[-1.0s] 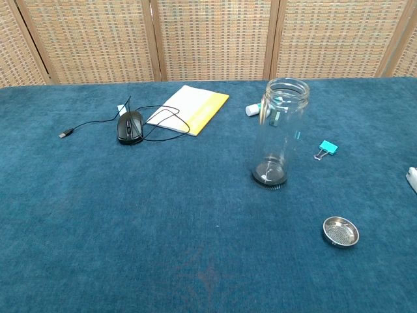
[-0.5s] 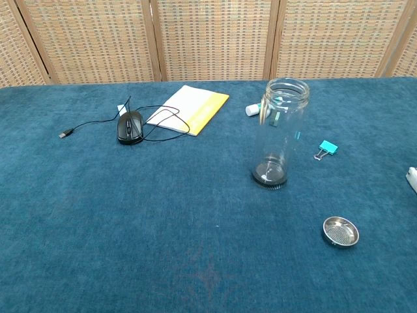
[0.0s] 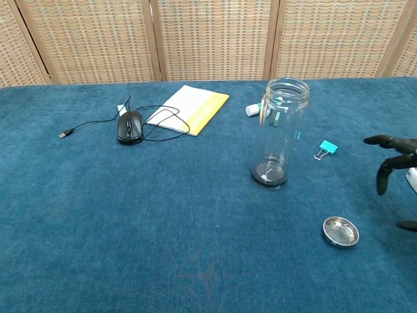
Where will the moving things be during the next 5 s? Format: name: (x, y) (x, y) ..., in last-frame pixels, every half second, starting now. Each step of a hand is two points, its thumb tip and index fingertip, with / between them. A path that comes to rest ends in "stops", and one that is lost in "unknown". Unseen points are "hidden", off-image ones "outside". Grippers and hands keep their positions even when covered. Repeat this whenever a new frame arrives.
round metal tea strainer: (341, 232) (341, 232) (341, 232) (341, 232) (341, 232) (345, 224) (387, 179) (385, 76) (327, 64) (281, 73) (282, 78)
right robot hand: (397, 224)/(381, 193) (367, 226)/(354, 205) (351, 233)/(340, 215) (344, 232)/(336, 220) (342, 230)/(340, 224) (348, 221)/(346, 215) (393, 170)/(391, 164) (390, 62)/(390, 56) (329, 49)/(328, 44) (281, 60)/(281, 55) (282, 66)/(282, 60)

